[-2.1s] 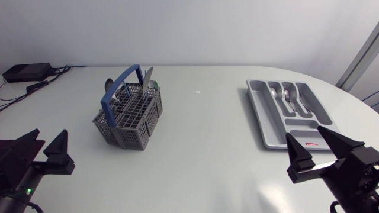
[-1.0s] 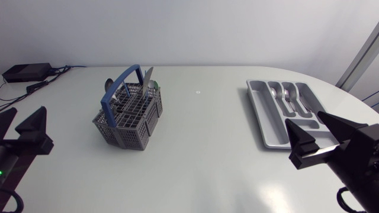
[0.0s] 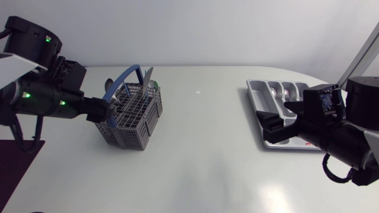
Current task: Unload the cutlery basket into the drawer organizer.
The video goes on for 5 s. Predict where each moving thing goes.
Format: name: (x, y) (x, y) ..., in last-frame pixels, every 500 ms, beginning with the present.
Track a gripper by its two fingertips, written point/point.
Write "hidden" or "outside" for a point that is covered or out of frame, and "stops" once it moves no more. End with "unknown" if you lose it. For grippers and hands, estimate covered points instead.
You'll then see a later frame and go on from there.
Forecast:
gray cutlery basket with blue handle: (129, 112) (129, 112) (141, 118) (161, 127) (161, 127) (161, 127) (162, 126) (168, 122) (173, 118) (176, 115) (176, 115)
blue straw: (144, 88) (144, 88) (159, 94) (183, 105) (183, 105) (183, 105) (184, 105) (189, 106) (193, 107) stops
metal table knife: (145, 88) (145, 88) (159, 95) (181, 106) stops
green plastic spoon: (155, 93) (155, 93) (169, 99) (193, 109) (193, 109) (193, 109) (194, 110) (199, 112) (204, 115) (207, 116) (207, 116)
robot's left gripper: (93, 113)/(116, 119) (108, 116)/(117, 118) (121, 121)/(128, 124) (130, 120)/(145, 129) (104, 128)/(123, 144) (117, 146)/(126, 154) (124, 146)/(128, 150) (130, 138)/(134, 141) (138, 118)/(142, 120) (122, 107)/(133, 112) (117, 104)/(132, 114)
robot's right gripper: (255, 114)/(284, 105) (256, 115)/(286, 106) (256, 115)/(286, 106) (255, 116)/(285, 106) (230, 121)/(253, 111) (215, 112)/(227, 108) (202, 105)/(204, 105) (199, 108)/(201, 108) (207, 116)/(209, 116) (217, 105)/(229, 104) (196, 105)/(212, 100)

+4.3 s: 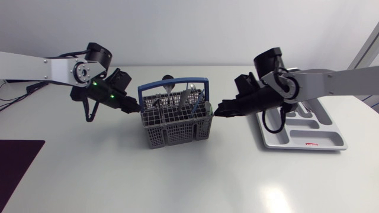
blue straw: (196, 107) (196, 107) (196, 108) (196, 107) (199, 104) (211, 103) (256, 107) (284, 112) (282, 117) (276, 120) (265, 121)
robot's left gripper: (135, 111)/(142, 114) (115, 104)/(130, 112) (119, 110)/(134, 122) (119, 111)/(134, 123) (120, 112)/(135, 124) (124, 113)/(138, 126) (127, 113)/(141, 126) (135, 113)/(150, 130) (138, 114)/(152, 131) (139, 114)/(154, 131) (142, 114)/(157, 132)
robot's right gripper: (214, 115)/(220, 115) (208, 105)/(224, 102) (193, 104)/(203, 101) (193, 103)/(198, 102) (197, 98)/(197, 98) (215, 79)/(215, 79) (265, 80)/(265, 80) (291, 103)/(291, 103) (279, 107)/(279, 107) (267, 104)/(267, 104) (261, 99)/(272, 98)

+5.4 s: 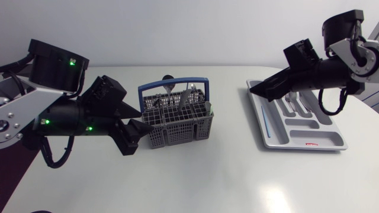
metal table knife: (182, 105) (182, 105) (182, 105) (182, 105) (181, 106) (180, 104) (180, 101) (182, 97) (187, 93) (193, 93) (216, 87)
robot's left gripper: (142, 119)/(156, 138) (141, 118)/(156, 138) (141, 118)/(156, 137) (146, 118)/(161, 137) (147, 119)/(162, 136) (147, 118)/(162, 136) (150, 120)/(164, 137) (151, 123)/(165, 140) (153, 122)/(167, 139) (153, 124)/(167, 142) (154, 125)/(168, 142)
robot's right gripper: (249, 91)/(264, 83) (201, 119)/(215, 102) (183, 121)/(195, 106) (178, 122)/(187, 111) (173, 115)/(179, 109) (174, 112)/(176, 109) (174, 110)/(175, 109) (176, 99)/(177, 98) (182, 95)/(182, 94) (185, 94)/(186, 94) (184, 92)/(184, 91)

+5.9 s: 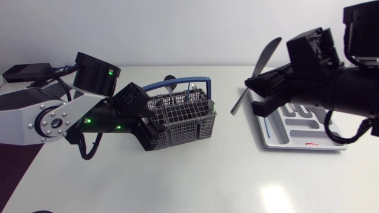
metal table knife: (256, 75) (314, 82) (330, 81) (331, 85) (327, 83) (318, 95) (315, 101) (312, 106) stops
robot's left gripper: (154, 119)/(169, 137) (154, 114)/(169, 134) (154, 113)/(170, 134) (156, 115)/(171, 138) (155, 124)/(170, 148) (154, 127)/(169, 152) (155, 128)/(169, 154) (156, 131)/(170, 158) (154, 131)/(168, 159) (152, 131)/(166, 161) (151, 128)/(166, 157)
robot's right gripper: (245, 83)/(245, 83) (302, 88)/(303, 87) (323, 85)/(324, 85) (327, 88)/(328, 88) (324, 86)/(324, 86) (315, 99)/(315, 98) (308, 100)/(309, 100) (303, 110)/(315, 111) (302, 99)/(320, 101) (293, 97)/(312, 100) (262, 99)/(281, 95)

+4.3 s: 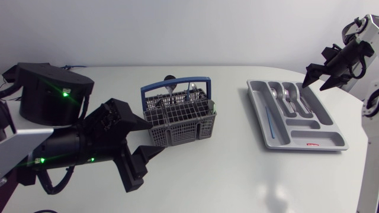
robot's right gripper: (301, 89)/(321, 92) (278, 93)/(298, 92) (238, 105)/(256, 95) (212, 105)/(225, 91) (211, 111)/(218, 103) (210, 107)/(213, 104) (211, 105)/(211, 104) (210, 100)/(211, 98) (211, 97)/(215, 92) (213, 111)/(220, 104) (214, 113)/(216, 111)

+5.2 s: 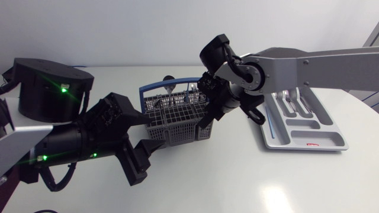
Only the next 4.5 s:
green plastic spoon: hidden hidden (208, 104) (211, 97) (207, 107) (204, 114) (203, 113) (202, 111) (197, 86) (197, 82)
robot's left gripper: (152, 125)/(168, 153) (152, 125)/(168, 153) (155, 121)/(171, 149) (174, 117)/(189, 147) (188, 116)/(201, 144) (192, 130)/(200, 152) (197, 146)/(199, 151) (195, 145)/(196, 149) (192, 109)/(194, 112) (194, 109)/(196, 112)
robot's right gripper: (214, 112)/(215, 111) (214, 106)/(215, 106) (215, 91)/(216, 89) (222, 81)/(223, 80) (223, 93)/(224, 91) (218, 98)/(219, 96) (220, 95)/(221, 93) (218, 93)/(228, 80) (220, 93)/(243, 80) (190, 85)/(211, 78)

